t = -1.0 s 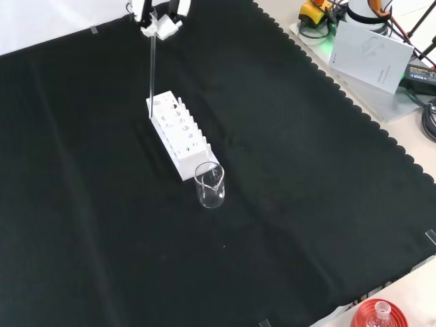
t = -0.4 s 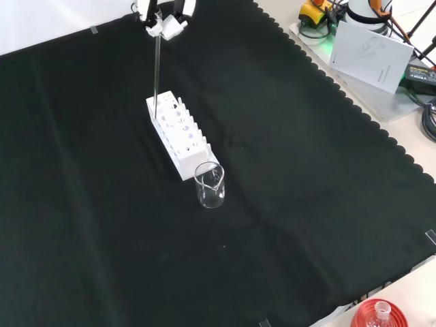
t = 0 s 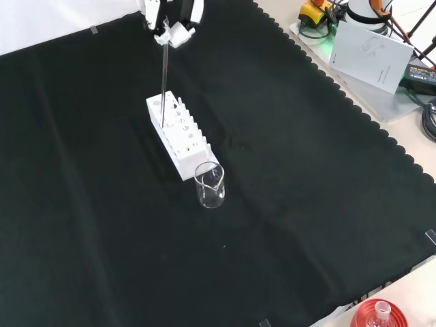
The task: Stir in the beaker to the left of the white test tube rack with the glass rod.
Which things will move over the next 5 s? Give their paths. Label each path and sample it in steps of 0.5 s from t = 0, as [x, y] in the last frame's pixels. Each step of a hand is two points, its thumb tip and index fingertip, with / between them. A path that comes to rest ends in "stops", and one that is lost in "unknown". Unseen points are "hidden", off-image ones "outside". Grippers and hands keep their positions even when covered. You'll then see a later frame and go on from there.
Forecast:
glass rod: [165, 74] [173, 84] [190, 97] [239, 129] [208, 114] [200, 109] [200, 110] [205, 113] [211, 119] [214, 127] [212, 138]
white five-fingered robot hand: [161, 40]/[159, 32] [170, 52]/[168, 44] [189, 64]/[188, 57] [244, 95]/[240, 87] [208, 80]/[206, 73] [200, 77]/[198, 70] [200, 78]/[197, 71] [205, 83]/[202, 76] [212, 89]/[209, 82] [215, 98]/[212, 92] [211, 112]/[208, 106]

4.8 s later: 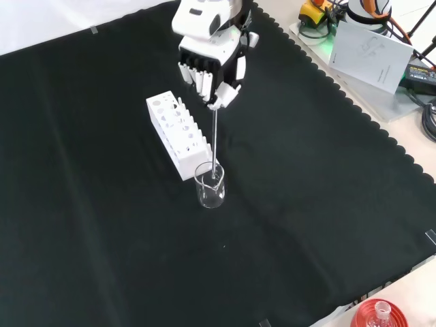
glass rod: [215, 134] [208, 146] [209, 153] [215, 147] [220, 145] [211, 155] [196, 158] [192, 149] [199, 142] [217, 149] [210, 152]
white five-fingered robot hand: [214, 107]/[211, 100] [208, 121]/[203, 115] [208, 130]/[203, 125] [215, 123]/[211, 118] [220, 119]/[217, 114] [210, 131]/[205, 127] [191, 135]/[186, 131] [183, 123]/[177, 119] [193, 115]/[188, 111] [216, 125]/[212, 120] [208, 127]/[204, 122]

